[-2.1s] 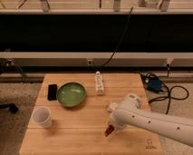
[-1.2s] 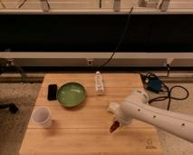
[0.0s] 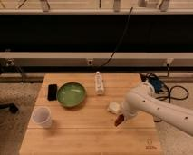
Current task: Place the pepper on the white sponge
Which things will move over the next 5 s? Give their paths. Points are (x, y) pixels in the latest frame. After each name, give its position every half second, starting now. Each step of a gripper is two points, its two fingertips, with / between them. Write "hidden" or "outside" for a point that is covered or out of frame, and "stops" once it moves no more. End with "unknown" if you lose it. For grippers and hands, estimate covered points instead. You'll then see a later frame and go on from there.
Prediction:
red pepper: (119, 120) (120, 117) (120, 114) (120, 111) (119, 109) stops
robot's right gripper: (121, 119)/(120, 118) (122, 116)/(121, 115) (122, 113)/(121, 112) (122, 110)/(121, 109) (121, 108)/(120, 107) stops

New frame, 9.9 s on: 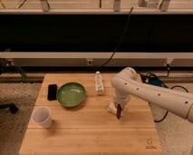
robot's right gripper: (119, 110)/(118, 109) (119, 110)/(118, 109) (119, 110)/(118, 109) (120, 110)/(118, 109) (119, 110)/(118, 109) (119, 110)/(118, 109) (119, 110)/(118, 109) (119, 110)/(117, 110) (119, 110)/(117, 110) (119, 111)/(116, 111) (120, 112)/(113, 112)

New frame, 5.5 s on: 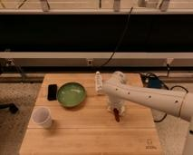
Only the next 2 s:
robot's right gripper: (116, 113)/(114, 113) (116, 112)/(114, 112) (116, 112)/(114, 112) (118, 112)/(112, 112) (115, 109)/(113, 109)

